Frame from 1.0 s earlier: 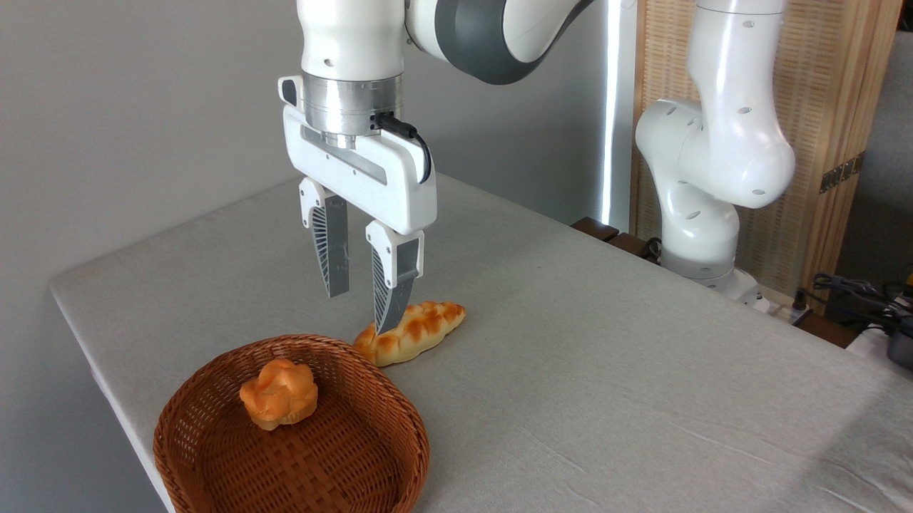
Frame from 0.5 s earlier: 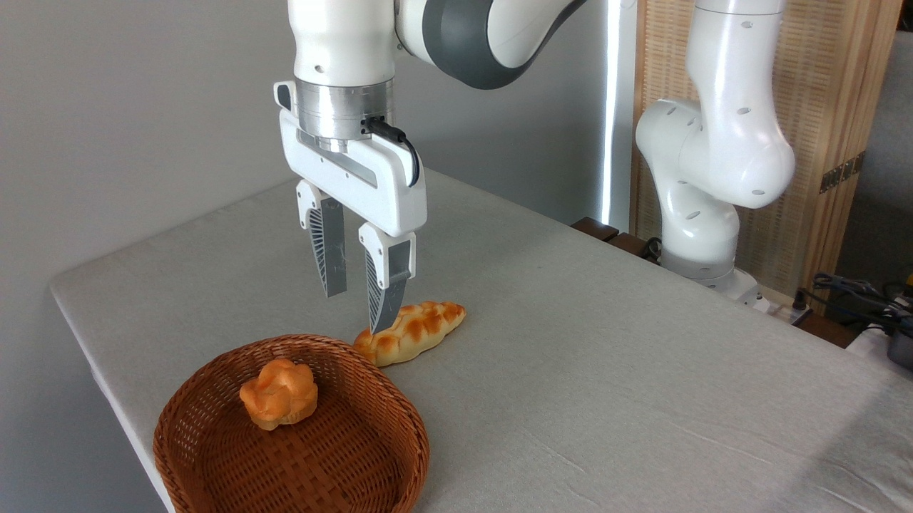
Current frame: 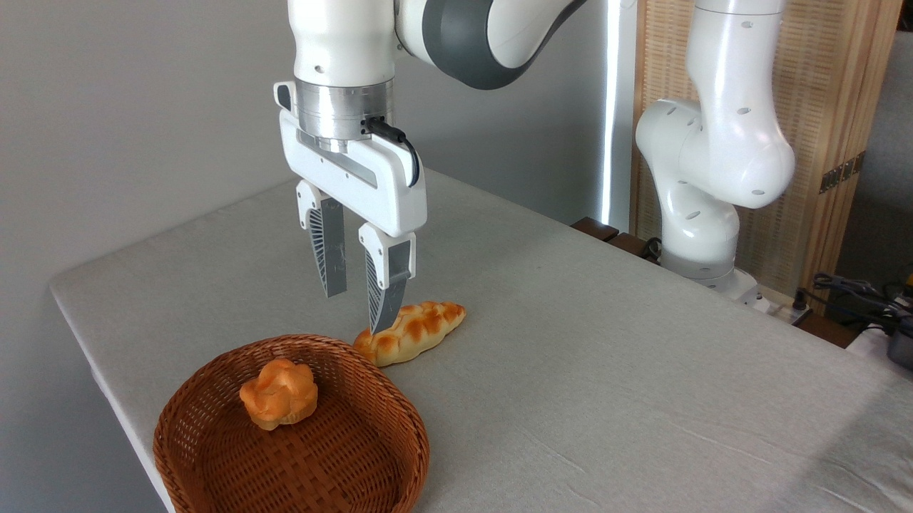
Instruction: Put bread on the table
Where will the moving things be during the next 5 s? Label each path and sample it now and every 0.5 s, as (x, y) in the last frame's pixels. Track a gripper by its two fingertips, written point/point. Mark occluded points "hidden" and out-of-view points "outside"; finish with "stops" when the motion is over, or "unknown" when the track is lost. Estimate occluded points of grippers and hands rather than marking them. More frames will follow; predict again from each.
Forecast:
round orange bread roll: (280, 393) (280, 393) (280, 393) (280, 393) (280, 393) (278, 393) (279, 397) (264, 377) (322, 333) (426, 326) (465, 354)
robot gripper: (335, 294)/(379, 332) (335, 294)/(379, 332) (323, 303)/(365, 342) (282, 343)/(320, 385) (266, 365)/(303, 407) (267, 375)/(303, 418) (274, 385)/(297, 412) (261, 364)/(282, 389) (317, 316)/(344, 343) (415, 310)/(445, 337) (447, 337)/(480, 367)

